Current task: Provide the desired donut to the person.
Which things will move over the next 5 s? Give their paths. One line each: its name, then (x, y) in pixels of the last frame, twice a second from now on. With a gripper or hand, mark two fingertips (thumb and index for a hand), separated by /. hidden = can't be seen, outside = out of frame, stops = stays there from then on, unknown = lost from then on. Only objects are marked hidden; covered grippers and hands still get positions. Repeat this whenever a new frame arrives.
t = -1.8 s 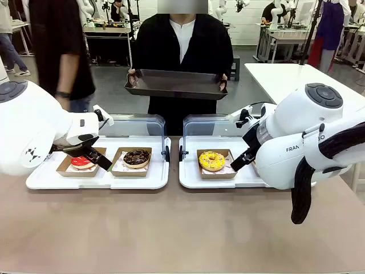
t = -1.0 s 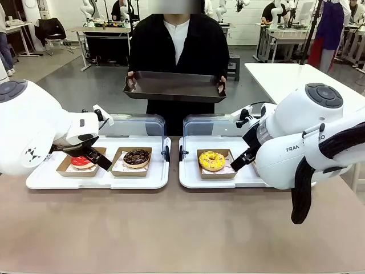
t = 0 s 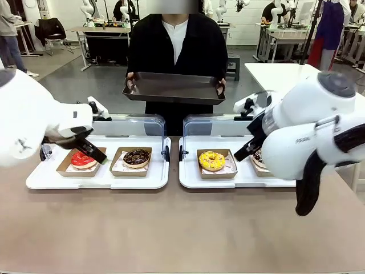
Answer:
dark serving tray with handles: (174, 88) (174, 88) (172, 87) (172, 87) (173, 86) (173, 85) (175, 84) (179, 83) (182, 82) stops
hand on the left: (133, 74)/(133, 90) (134, 74)/(133, 88) (132, 74)/(131, 88) (131, 75)/(129, 87) (132, 74)/(130, 87) (132, 73)/(131, 86) (132, 71)/(132, 85) (130, 67)/(131, 82) (129, 63)/(130, 79) (79, 71)/(67, 85) (80, 84)/(71, 102)
hand on the right: (222, 79)/(218, 94) (221, 79)/(218, 92) (220, 79)/(217, 91) (219, 77)/(217, 90) (218, 75)/(217, 89) (217, 73)/(218, 89) (217, 72)/(219, 88) (221, 73)/(223, 88) (224, 75)/(227, 88) (222, 74)/(227, 87) (223, 72)/(228, 86)
robot's left gripper: (104, 162)/(86, 149) (64, 125)/(47, 110) (50, 104)/(31, 89) (51, 98)/(39, 86) (28, 76)/(35, 70) outside/(14, 56) (0, 55)/(15, 53) outside/(12, 56) stops
robot's right gripper: (256, 145)/(237, 158) (299, 114)/(278, 132) (320, 103)/(298, 121) (314, 93)/(296, 108) (327, 67)/(335, 71) (347, 53)/outside (346, 65)/(364, 64) (347, 67)/(364, 66) stops

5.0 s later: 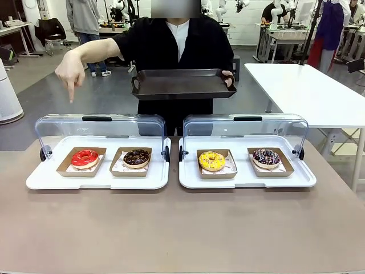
robot's left gripper: outside/(10, 56) outside/(10, 56) outside/(8, 59) outside/(13, 88) (23, 122)/(37, 108) (45, 150)/(56, 131) (58, 165)/(67, 146) (58, 163)/(67, 144) (56, 178)/(68, 160) (57, 183)/(70, 167) (66, 184)/(78, 167)

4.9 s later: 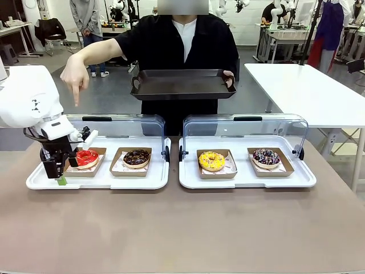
red glazed donut in a cardboard box: (82, 162) (82, 162) (82, 162) (82, 162) (82, 162) (82, 162) (79, 161) (62, 143) (38, 116) (37, 91) (38, 90)
dark serving tray with handles: (183, 84) (183, 84) (183, 84) (182, 84) (181, 84) (182, 83) (182, 83) (182, 84) (182, 86) (181, 88) (179, 92)
hand on the left: (86, 88)/(76, 105) (86, 88)/(78, 105) (86, 88)/(79, 105) (87, 88)/(79, 106) (86, 89)/(79, 106) (86, 88)/(79, 106) (86, 88)/(79, 105) (93, 83)/(85, 97) (105, 75)/(97, 85) (133, 76)/(131, 90) (132, 79)/(127, 94)
hand on the right: (225, 72)/(229, 86) (224, 72)/(228, 86) (224, 71)/(228, 86) (223, 71)/(227, 86) (222, 71)/(226, 86) (223, 71)/(227, 85) (223, 71)/(227, 85) (223, 72)/(228, 86) (224, 73)/(228, 88) (223, 75)/(227, 90) (226, 78)/(231, 95)
robot's left gripper: (63, 185)/(75, 168) (75, 181)/(86, 165) (80, 181)/(91, 164) (86, 178)/(90, 171) (89, 176)/(90, 175) (89, 176)/(89, 176) (87, 175)/(87, 175) (65, 154)/(65, 154) (41, 125)/(41, 125) (47, 94)/(47, 94) (48, 93)/(48, 93)

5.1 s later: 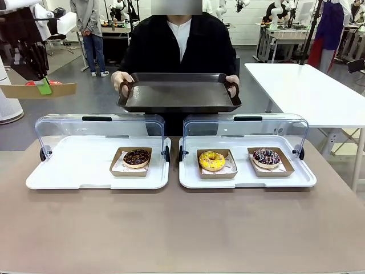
red glazed donut in a cardboard box: (38, 90) (64, 80) (89, 70) (120, 68) (134, 81) (136, 93) (136, 99) stops
dark serving tray with handles: (179, 92) (175, 98) (170, 104) stops
hand on the left: (132, 81)/(125, 95) (126, 85)/(120, 98) (121, 90)/(115, 102) (120, 90)/(114, 101) (120, 90)/(115, 101) (121, 89)/(115, 102) stops
hand on the right: (227, 79)/(232, 96) (225, 82)/(230, 102) (224, 86)/(228, 108) (223, 87)/(228, 108) (224, 88)/(229, 107) stops
robot's left gripper: (48, 93)/(48, 93) (48, 93)/(48, 93) (80, 80)/(80, 79) (128, 71)/(128, 71) (142, 87)/(142, 86) (148, 99)/(148, 99) (148, 108)/(148, 108) (149, 111)/(150, 107) (147, 110)/(152, 101) (146, 109)/(152, 97) (120, 76)/(130, 64)

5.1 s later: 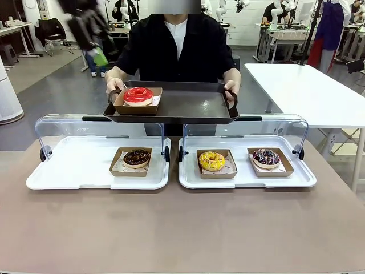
red glazed donut in a cardboard box: (138, 100) (135, 101) (135, 101) (135, 100) (140, 94) (145, 89) (147, 87) (150, 85) (150, 84) (146, 81) (142, 80)
dark serving tray with handles: (172, 102) (168, 102) (168, 103) (168, 101) (172, 96) (175, 92) (175, 91) (176, 89) (175, 87) (172, 84) (168, 83)
hand on the left: (123, 88)/(116, 100) (120, 88)/(113, 99) (119, 88)/(113, 100) (120, 87)/(113, 98) (123, 82)/(118, 95) (126, 78)/(123, 91) (130, 78)/(127, 90) (134, 78)/(130, 88) (134, 78)/(130, 88) (131, 75)/(128, 86) (127, 73)/(123, 85)
hand on the right: (226, 87)/(230, 105) (222, 87)/(226, 105) (222, 87)/(226, 105) (220, 86)/(225, 103) (221, 84)/(227, 99) (222, 82)/(227, 97) (220, 82)/(225, 96) (218, 81)/(223, 95) (227, 72)/(225, 79) (223, 87)/(218, 102) (222, 92)/(217, 110)
robot's left gripper: (106, 67)/(116, 55) (40, 72)/(53, 62) (10, 76)/(25, 67) (23, 85)/(38, 74) stops

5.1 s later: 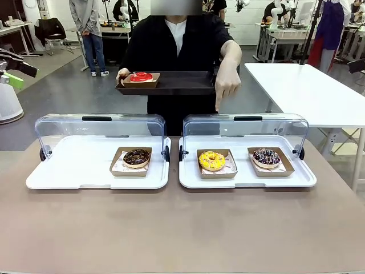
hand on the right: (222, 92)/(217, 111) (219, 93)/(215, 111) (218, 92)/(213, 109) (216, 90)/(210, 107) (215, 89)/(208, 107) (215, 91)/(209, 108) stops
robot's right gripper: (349, 69)/outside (301, 90)/(308, 95) (262, 118)/(265, 134) (254, 139)/(257, 158) (254, 134)/(257, 153) (244, 153)/(249, 173) (231, 168)/(233, 187) (229, 162)/(231, 180) (228, 161)/(230, 179) (228, 160)/(229, 178) (228, 159)/(230, 176)

